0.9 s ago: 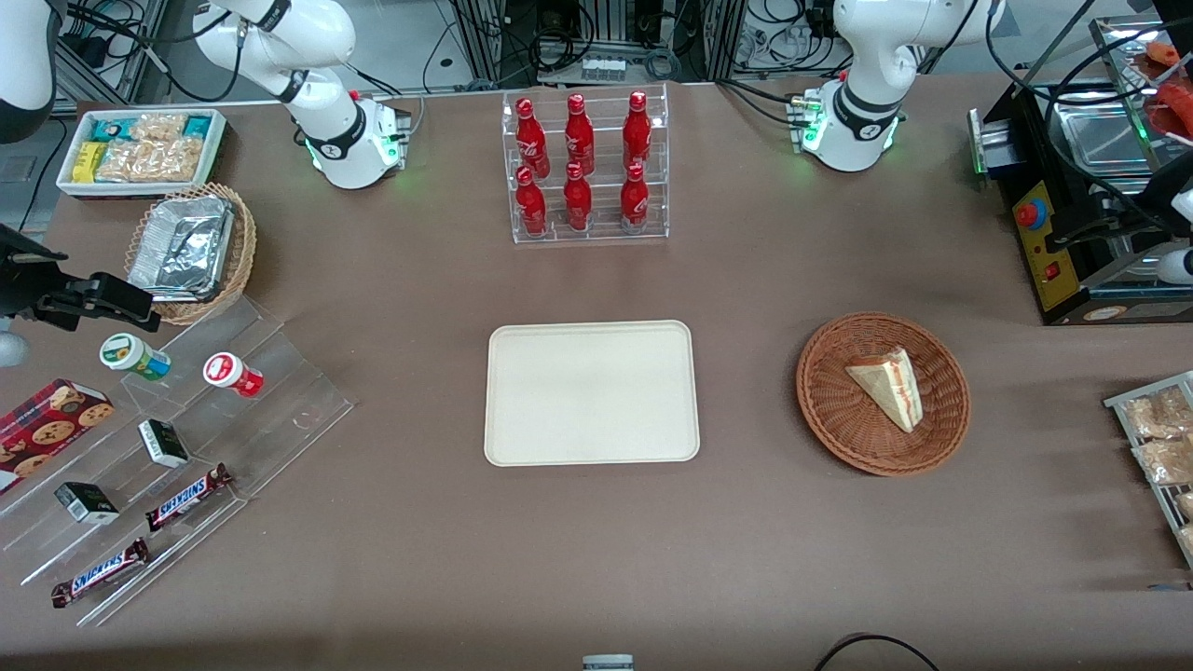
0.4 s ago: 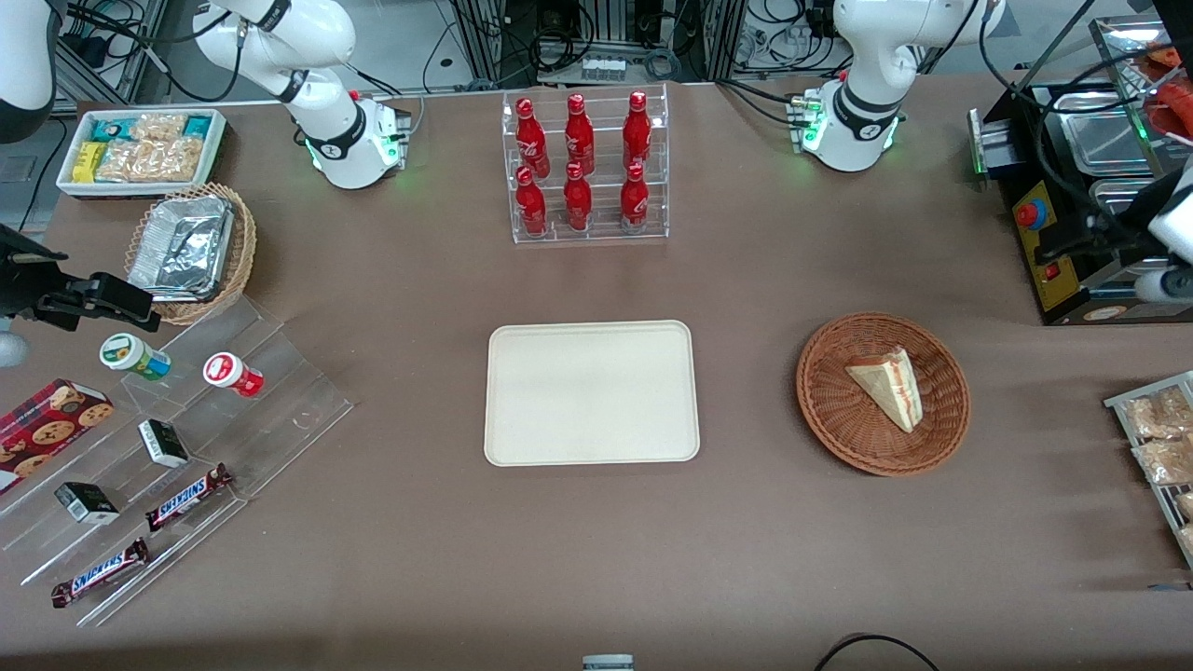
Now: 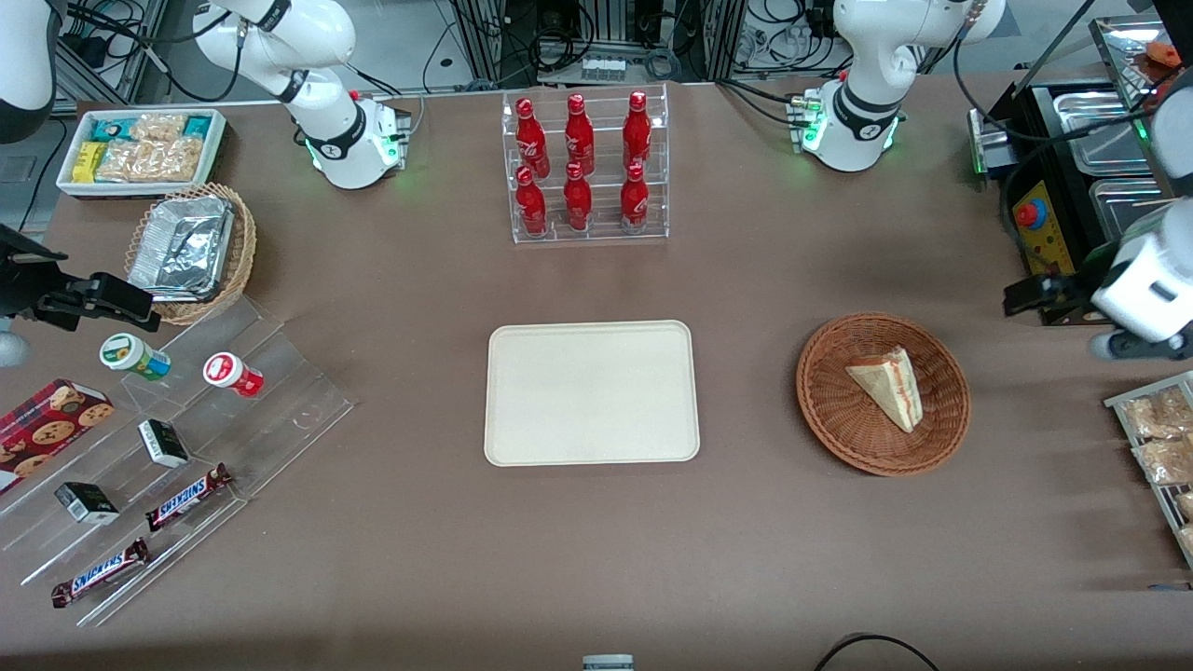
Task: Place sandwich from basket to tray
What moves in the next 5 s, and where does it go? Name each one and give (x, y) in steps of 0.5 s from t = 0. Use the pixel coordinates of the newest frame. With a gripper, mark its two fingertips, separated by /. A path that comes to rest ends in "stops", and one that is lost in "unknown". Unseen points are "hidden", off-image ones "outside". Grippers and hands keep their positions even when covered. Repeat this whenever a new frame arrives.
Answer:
triangular sandwich: (889, 386) (889, 386) (889, 386) (889, 386) (886, 386) (880, 386) (873, 386) (780, 391) (642, 400) (589, 401) (585, 397)
gripper: (1006, 310)/(1077, 306) (926, 356)/(982, 338) (893, 366)/(938, 342) (883, 374)/(926, 350) (869, 380)/(907, 357) (881, 376)/(892, 369) (890, 352)/(900, 349) (774, 340)/(783, 338) (635, 357)/(644, 356) (583, 366)/(591, 367) (583, 364)/(591, 364)

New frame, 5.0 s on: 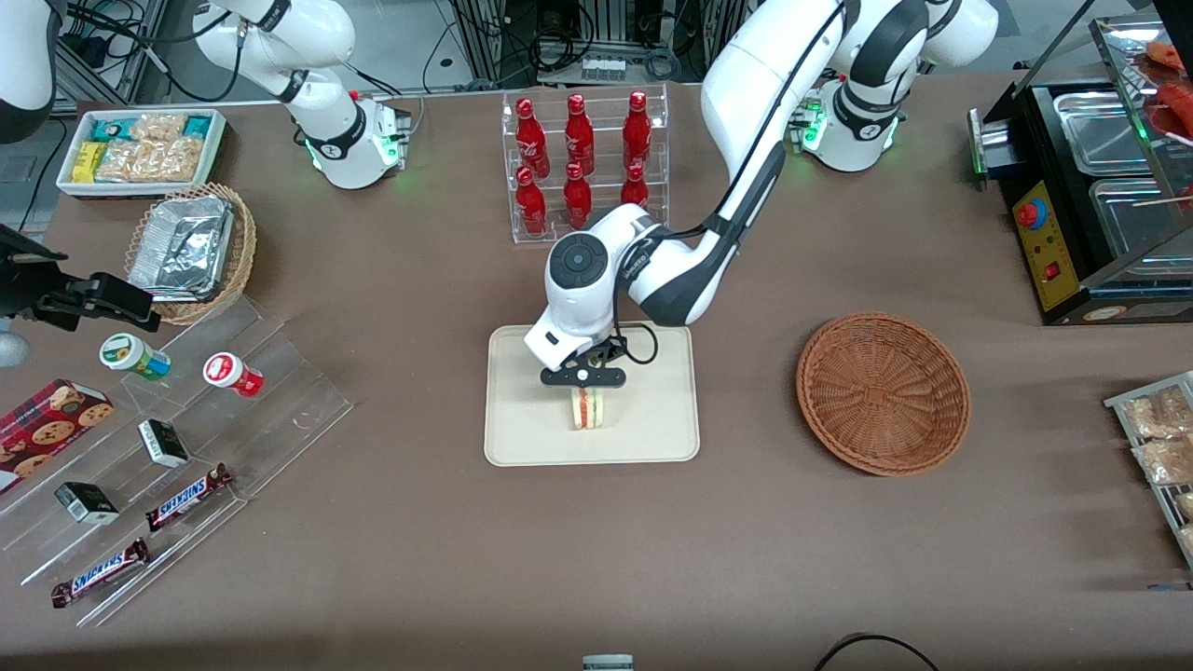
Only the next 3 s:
gripper: (584, 364)/(592, 364) (580, 370)/(597, 370) (562, 366)/(614, 366) (639, 347)/(700, 333) (783, 323)/(849, 302) (936, 267)/(1011, 257) (1021, 242)/(1099, 236)

